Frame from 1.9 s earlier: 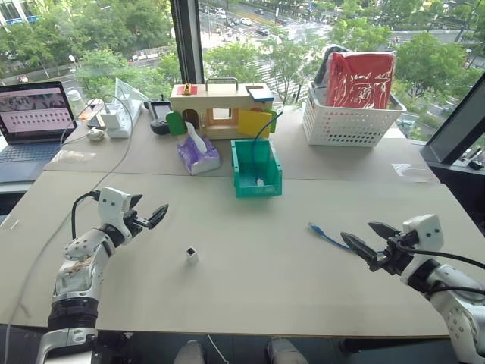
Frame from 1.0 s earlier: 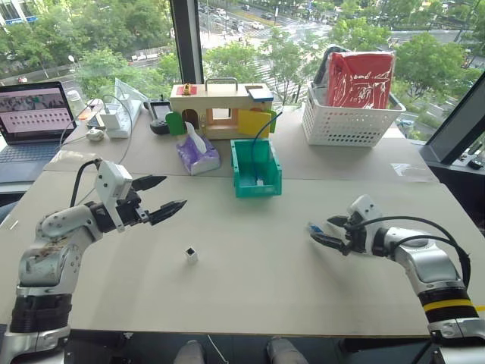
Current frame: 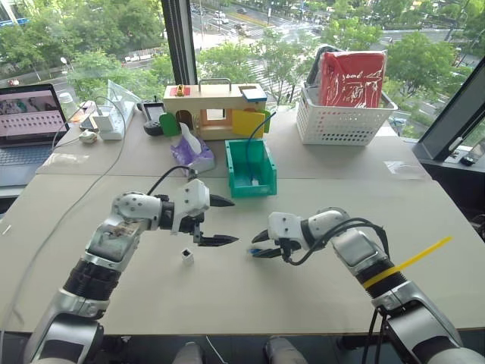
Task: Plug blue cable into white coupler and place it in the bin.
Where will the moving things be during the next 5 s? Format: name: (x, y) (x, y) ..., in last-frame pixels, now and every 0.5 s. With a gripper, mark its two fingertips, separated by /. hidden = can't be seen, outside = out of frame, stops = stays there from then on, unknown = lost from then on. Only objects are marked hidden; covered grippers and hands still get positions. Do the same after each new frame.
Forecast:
blue cable: (291, 244) (298, 246) (298, 246) (305, 241) (326, 235) (332, 235) (331, 237) (341, 226) (365, 212) (347, 190) (339, 181)
left gripper: (239, 239)/(235, 204) (255, 266)/(259, 232) (260, 272)/(263, 246) (269, 243)/(268, 240) (292, 248)/(290, 241) (300, 252)/(298, 244) (300, 254)/(297, 246) (291, 238)/(285, 224) (268, 200)/(256, 169) (184, 238)/(168, 212) (202, 265)/(181, 243)
right gripper: (252, 256)/(252, 242) (283, 262)/(288, 231) (314, 263)/(327, 234) (306, 248)/(323, 226) (303, 257)/(306, 245) (300, 246)/(298, 236) (299, 246)/(297, 236) (309, 242)/(309, 236) (332, 228)/(332, 222) (321, 211)/(321, 205) (315, 205)/(314, 199)

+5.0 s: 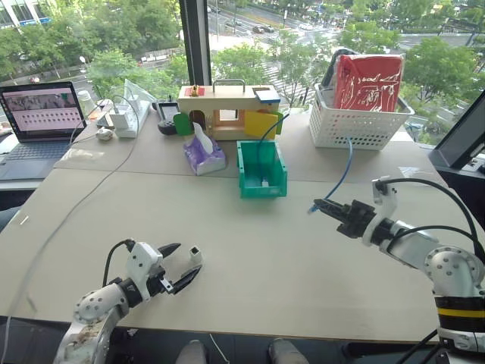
blue cable: (339, 181) (345, 180) (346, 183) (338, 209) (336, 221) (326, 222) (317, 223) (324, 222) (326, 220) (323, 224) (320, 227)
white coupler: (196, 255) (201, 247) (233, 210) (256, 234) (278, 253) (280, 253) stops
left gripper: (202, 265)/(181, 243) (210, 249)/(202, 242) (239, 216)/(235, 206) (262, 241)/(258, 230) (284, 260)/(280, 249) (286, 260)/(281, 249) stops
right gripper: (315, 205)/(314, 199) (320, 202)/(318, 196) (318, 203)/(318, 197) (309, 227)/(309, 221) (302, 243)/(302, 237) (296, 244)/(295, 237) (289, 245)/(289, 238) (295, 243)/(294, 236) (295, 242)/(294, 235) (293, 245)/(293, 238) (292, 246)/(291, 240)

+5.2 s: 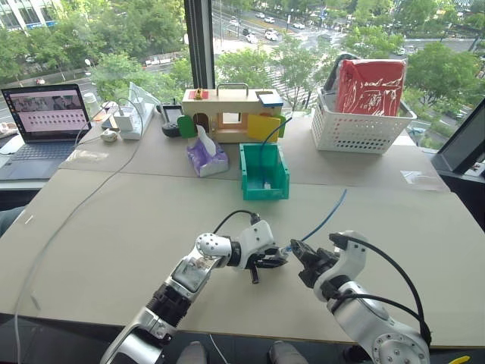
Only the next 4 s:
blue cable: (319, 227) (319, 223) (316, 220) (304, 218) (297, 203) (296, 162) (295, 120) (274, 103) (246, 119)
white coupler: (282, 254) (281, 255) (279, 256) (276, 258) (274, 244) (273, 206) (271, 168) (262, 153) (255, 165)
left gripper: (288, 261)/(283, 249) (287, 262)/(282, 250) (284, 264)/(280, 252) (281, 265)/(277, 254) (275, 259)/(269, 246) (263, 241)/(253, 226) (250, 223)/(237, 206) (230, 210)/(211, 195) (197, 205)/(177, 192)
right gripper: (292, 246)/(291, 240) (290, 253)/(290, 242) (286, 259)/(288, 244) (279, 257)/(282, 244) (277, 240)/(278, 230) (277, 199)/(277, 190) (277, 159)/(276, 151) (280, 149)/(284, 140) (302, 179)/(325, 165)

